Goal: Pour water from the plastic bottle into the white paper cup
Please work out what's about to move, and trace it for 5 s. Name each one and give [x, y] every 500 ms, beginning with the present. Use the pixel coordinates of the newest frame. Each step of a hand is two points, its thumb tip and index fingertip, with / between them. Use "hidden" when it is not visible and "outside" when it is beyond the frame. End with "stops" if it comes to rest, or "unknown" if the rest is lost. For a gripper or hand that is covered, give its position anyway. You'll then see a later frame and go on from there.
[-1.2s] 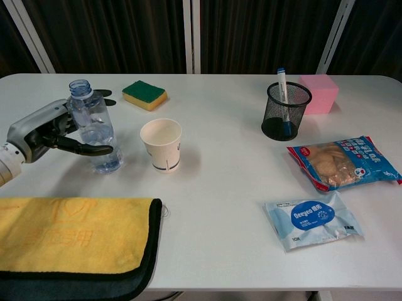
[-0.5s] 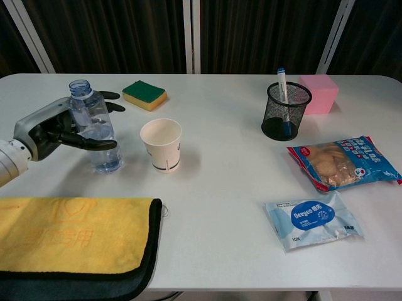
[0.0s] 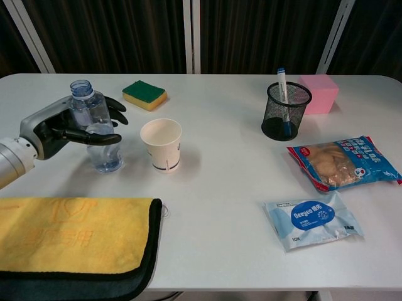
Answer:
clear plastic water bottle: [96, 128] [93, 129] [87, 122] [83, 114] [89, 110] [95, 105] [98, 102] [101, 100] stops
five-fingered robot hand: [121, 138]/[126, 110] [121, 130]/[116, 121] [117, 118]/[108, 112] [115, 115]/[106, 107] [124, 121]/[115, 102] [126, 120]/[119, 91] [128, 119]/[124, 88] [128, 119]/[127, 87] stops

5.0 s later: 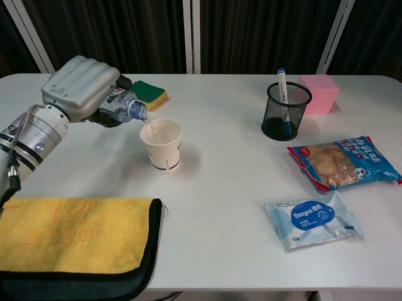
clear plastic water bottle: [103, 98] [101, 97] [99, 98] [81, 102] [66, 107] [62, 112] [62, 115] [61, 114] [55, 114] stops
five-fingered robot hand: [126, 118]/[130, 87] [124, 117]/[128, 86] [126, 117]/[126, 85] [114, 114]/[107, 89] [100, 107]/[88, 97] [94, 107]/[85, 101] [91, 109]/[84, 99] [89, 111]/[77, 74] [80, 110]/[60, 68] [61, 127]/[27, 81] outside

